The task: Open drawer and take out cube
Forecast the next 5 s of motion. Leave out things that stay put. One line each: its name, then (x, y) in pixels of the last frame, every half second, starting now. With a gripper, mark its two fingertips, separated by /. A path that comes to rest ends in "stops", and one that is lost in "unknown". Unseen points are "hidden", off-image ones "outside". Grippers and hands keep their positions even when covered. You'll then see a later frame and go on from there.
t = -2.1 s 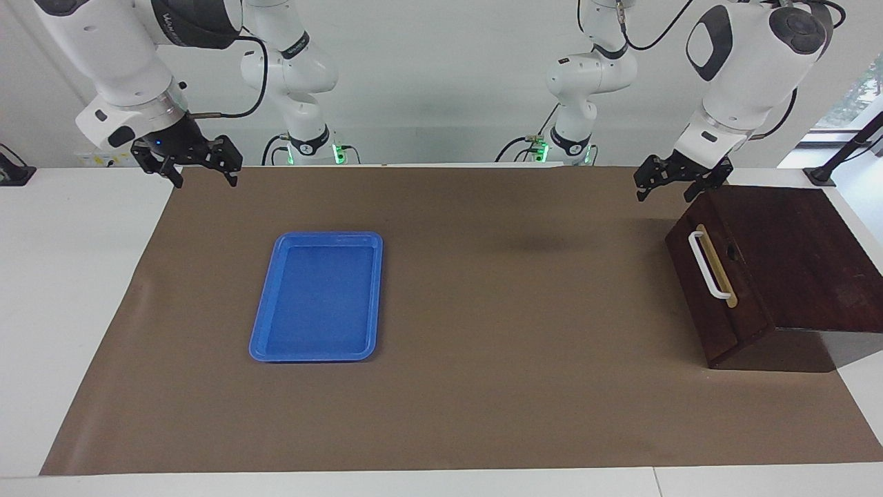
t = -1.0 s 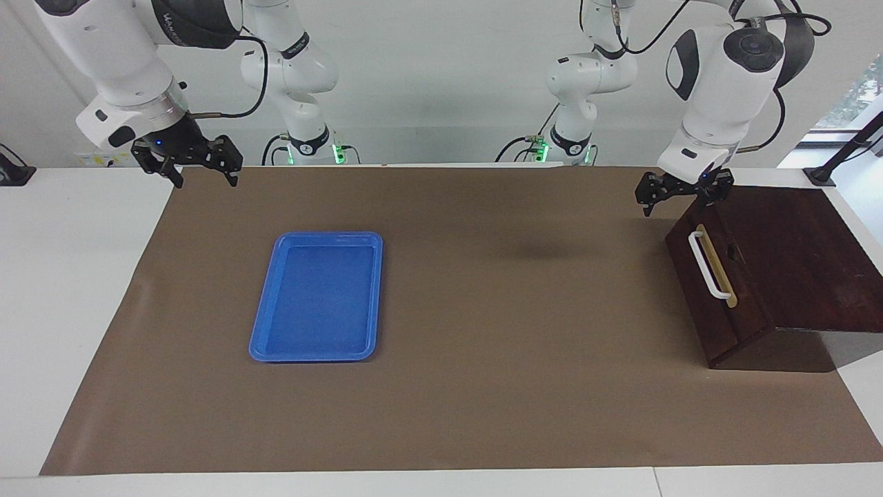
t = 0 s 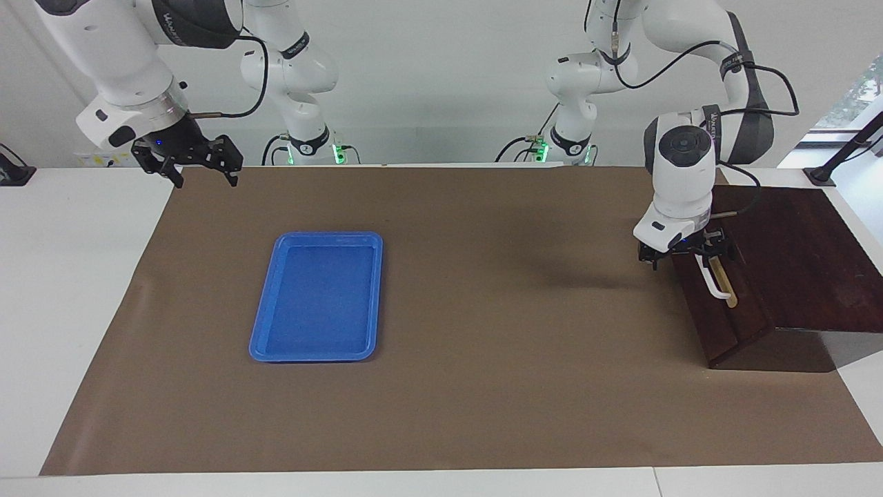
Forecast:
wooden drawer with white handle: (760, 271) (760, 271) (760, 271) (760, 271) (749, 271) (727, 271) (706, 271) (694, 271) stops
yellow cube: hidden hidden hidden hidden (734, 260) (716, 260) (695, 260) (683, 260) stops
robot's left gripper: (659, 268)/(705, 264) (670, 269)/(716, 264) (678, 273)/(723, 266) (669, 277)/(713, 270) (655, 279)/(699, 274) (622, 278)/(665, 276) (603, 276)/(646, 275) (599, 274)/(641, 273) (596, 251)/(641, 247) (661, 247)/(695, 228) (708, 267)/(696, 230)

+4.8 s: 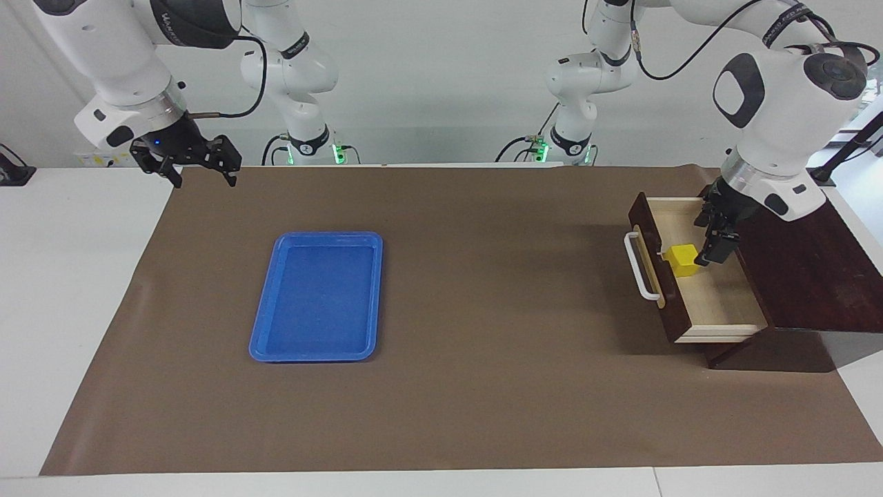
yellow cube: (683, 260) (683, 260) (683, 260) (683, 260) (683, 260) (683, 260) (682, 258) (690, 243) (605, 238) (536, 243) (532, 260)
robot's left gripper: (699, 259)/(700, 225) (712, 270)/(693, 234) (716, 268)/(696, 233) (709, 266)/(689, 232) (703, 266)/(683, 233) (700, 267)/(684, 240) (698, 265)/(686, 246) (711, 248)/(698, 228) (615, 241)/(605, 220) (549, 251)/(541, 230) (550, 268)/(542, 247)
robot's right gripper: (181, 184)/(231, 182) (181, 184)/(231, 182) (181, 184)/(231, 182) (181, 184)/(231, 182) (181, 184)/(231, 182) (181, 184)/(231, 182) (181, 184)/(232, 183) (191, 187)/(239, 187) (247, 188)/(277, 201) (331, 208)/(346, 235) (405, 214)/(417, 245)

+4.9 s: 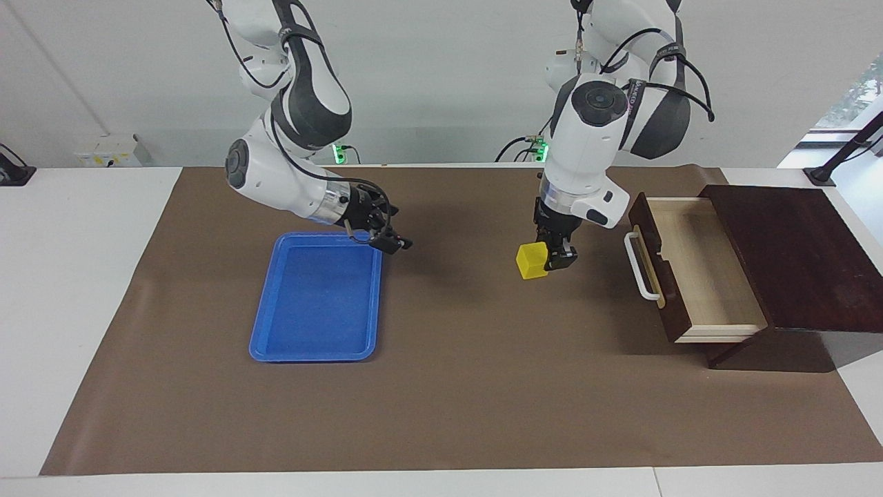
yellow cube: (533, 260) (531, 260) (517, 254) (515, 253) (515, 253) (514, 253) (513, 253) stops
robot's left gripper: (551, 267)/(542, 247) (546, 267)/(538, 246) (530, 262)/(526, 241) (530, 262)/(526, 241) (529, 262)/(525, 241) (529, 262)/(523, 241) (528, 261)/(523, 241) (528, 260)/(523, 240) (529, 259)/(523, 238) (529, 258)/(523, 236) (549, 268)/(538, 232)
robot's right gripper: (394, 214)/(407, 244) (450, 230)/(460, 264) (480, 250)/(491, 285) (489, 247)/(501, 282) (499, 241)/(510, 276) (504, 237)/(516, 271) (505, 237)/(516, 269) (507, 243)/(515, 268) stops

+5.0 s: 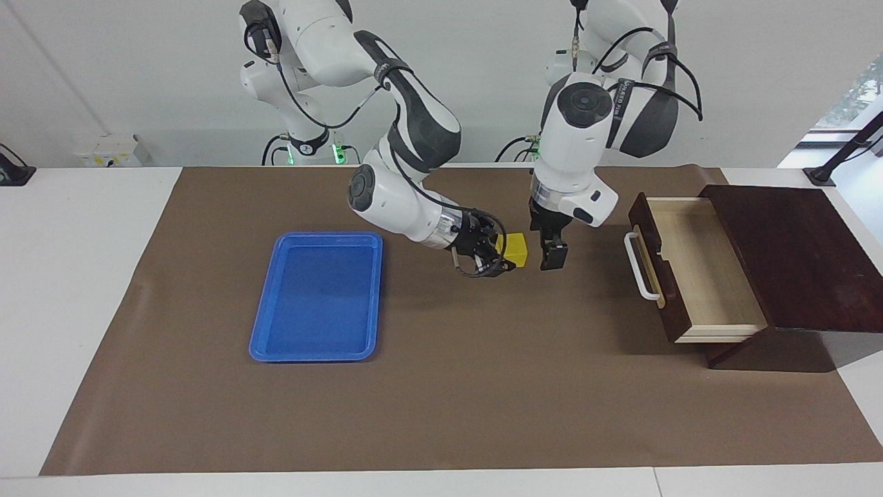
wooden drawer with white handle: (694, 271) (694, 271) (694, 271) (703, 271) (737, 271) (757, 271) stops
yellow cube: (512, 250) (431, 286) (367, 309) (343, 317) stops
robot's left gripper: (546, 267)/(535, 231) (593, 282)/(581, 246) (639, 284)/(628, 249) (663, 283)/(651, 247) (710, 279)/(694, 244) (729, 275)/(713, 240) (730, 275)/(714, 240) (727, 274)/(712, 239) (702, 268)/(701, 234) (693, 249)/(708, 221) (669, 226)/(703, 211)
robot's right gripper: (506, 246)/(512, 267) (450, 276)/(451, 299) (345, 308)/(343, 331) (347, 315)/(347, 336) (345, 316)/(345, 337) (346, 316)/(345, 336) (348, 311)/(348, 336) (349, 309)/(349, 335) (345, 296)/(346, 325) (310, 259)/(313, 295) (258, 233)/(278, 255)

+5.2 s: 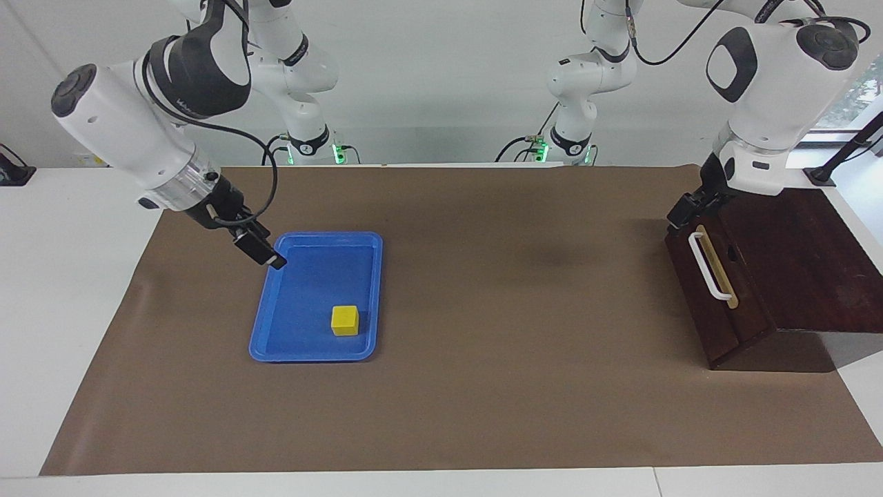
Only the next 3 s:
robot's right gripper: (235, 225)/(268, 239) (185, 207)/(238, 204) (193, 173)/(242, 169) (179, 190)/(230, 188) stops

